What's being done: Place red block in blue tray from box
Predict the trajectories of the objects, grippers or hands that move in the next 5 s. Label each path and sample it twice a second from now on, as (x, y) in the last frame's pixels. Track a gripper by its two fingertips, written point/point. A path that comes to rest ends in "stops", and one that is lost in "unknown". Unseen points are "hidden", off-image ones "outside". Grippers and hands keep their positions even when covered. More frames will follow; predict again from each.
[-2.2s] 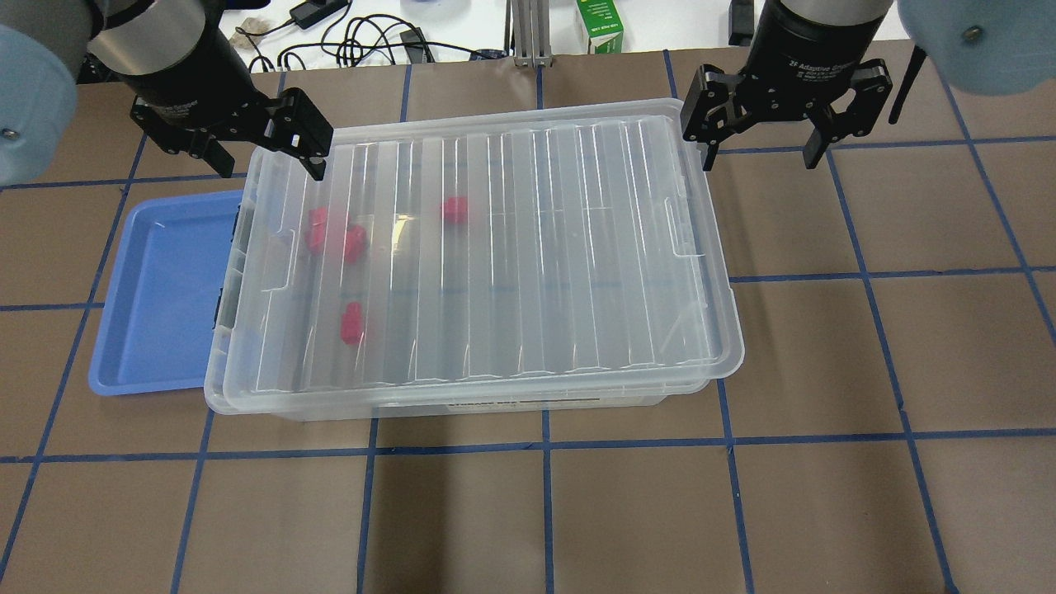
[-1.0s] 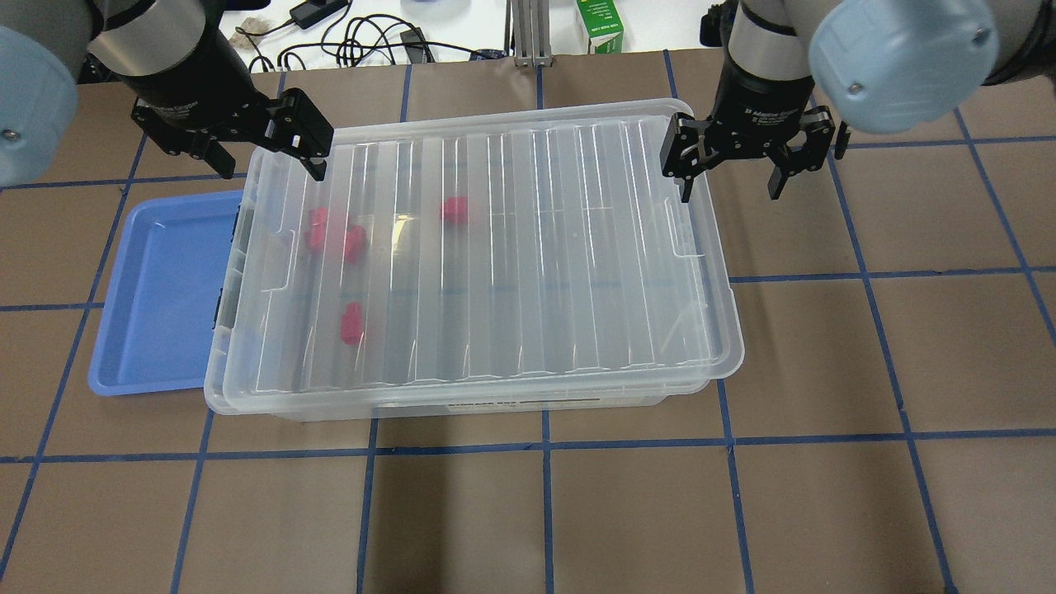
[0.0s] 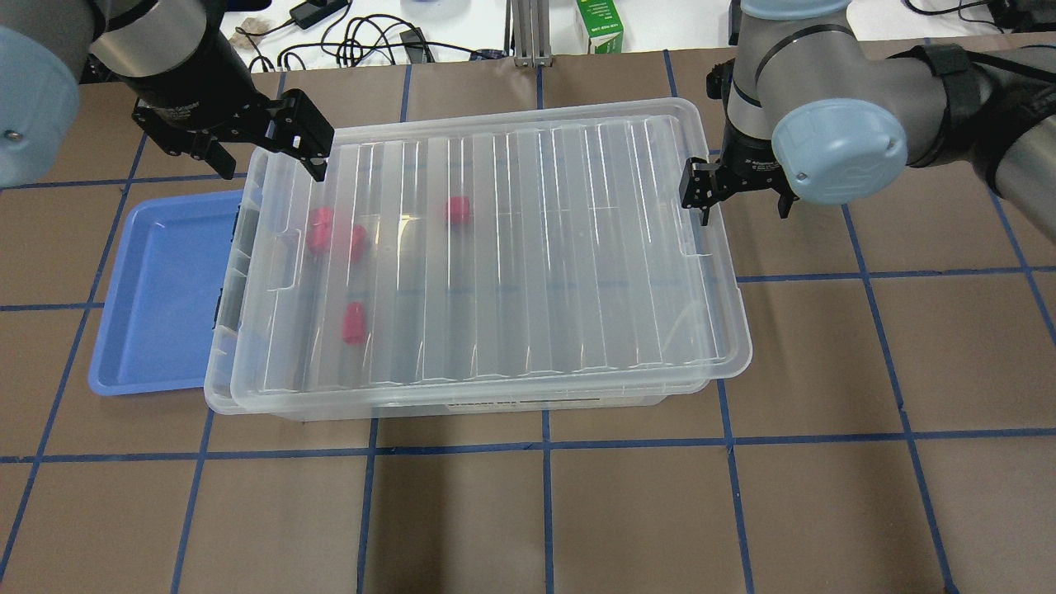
clear plastic lid: (483, 246) (528, 243) (572, 240) (605, 239) (628, 238) stops
robot's left gripper: (237, 172)/(320, 173) (237, 172)/(320, 174) (239, 172)/(321, 173) (241, 173)/(323, 174) (244, 166)/(325, 167) (256, 190)/(335, 192) (283, 230)/(351, 231) (305, 278)/(367, 276) (320, 301)/(379, 296) (329, 326)/(386, 320) (334, 333)/(387, 326)
robot's right gripper: (708, 216)/(780, 211) (749, 213)/(823, 207) (796, 209)/(870, 204) (825, 207)/(900, 202) (848, 206)/(925, 204) (851, 206)/(928, 204) (817, 181)/(894, 180) (727, 157)/(810, 152) (690, 164)/(775, 159) (691, 153)/(777, 148) (692, 154)/(777, 150)

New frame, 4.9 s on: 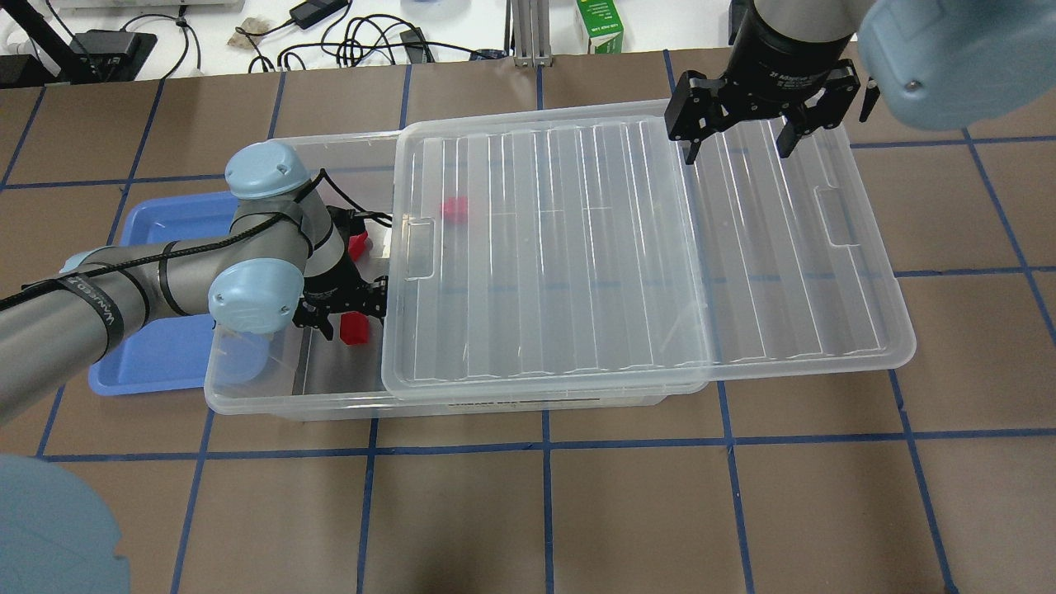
clear plastic lid: (630, 238) (630, 238) (630, 238) (630, 238) (630, 238) (630, 238) (630, 238) (630, 238) (630, 238) (620, 238) (573, 241)
red block: (353, 323) (355, 320) (337, 279) (281, 235) (194, 227) (166, 254) (184, 281) stops
robot's left gripper: (333, 334)/(388, 327) (350, 325)/(372, 322) (333, 285)/(355, 282) (292, 232)/(317, 229) (180, 227)/(204, 224) (147, 260)/(167, 259) (171, 280)/(190, 279) (142, 266)/(194, 261) (141, 220)/(200, 217) (212, 180)/(281, 183) (268, 174)/(345, 179)
robot's right gripper: (692, 155)/(778, 150) (691, 155)/(777, 150) (691, 155)/(777, 150) (690, 154)/(775, 149) (693, 155)/(778, 150) (697, 159)/(782, 155) (803, 155)/(885, 148) (893, 195)/(970, 187) (891, 227)/(965, 221) (882, 231)/(955, 226) (827, 227)/(898, 223)

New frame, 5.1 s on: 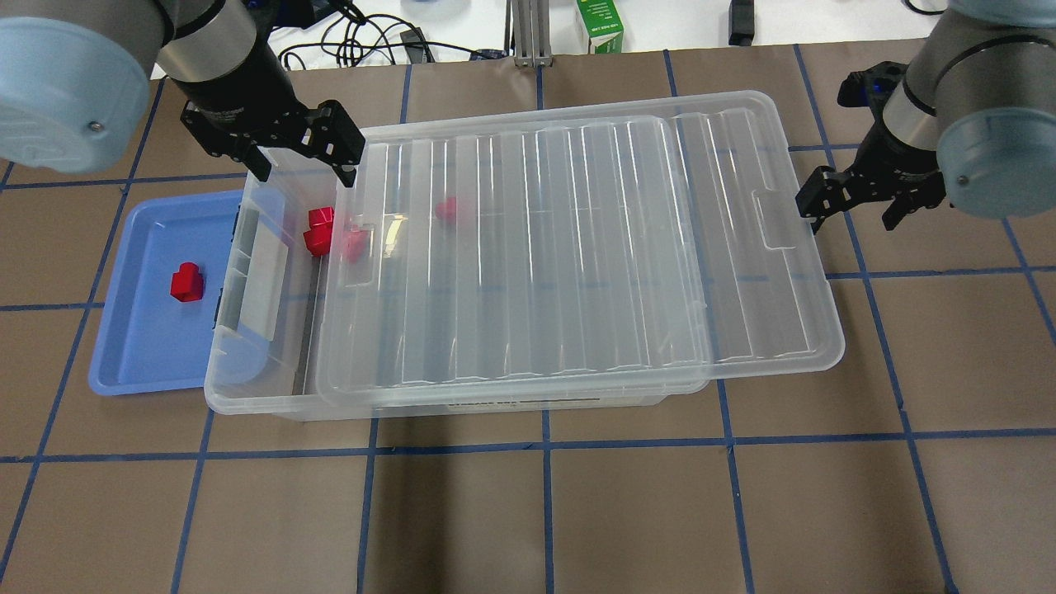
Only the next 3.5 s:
clear plastic lid: (566, 241) (500, 245) (475, 246) stops
robot's left gripper: (270, 175)/(348, 180) (270, 178)/(349, 182) (245, 169)/(329, 172) (241, 170)/(325, 173) (238, 169)/(322, 172) stops
robot's right gripper: (814, 227)/(886, 223) (744, 229)/(814, 224) (721, 224)/(789, 218) (731, 164)/(808, 159) (704, 140)/(792, 134) stops

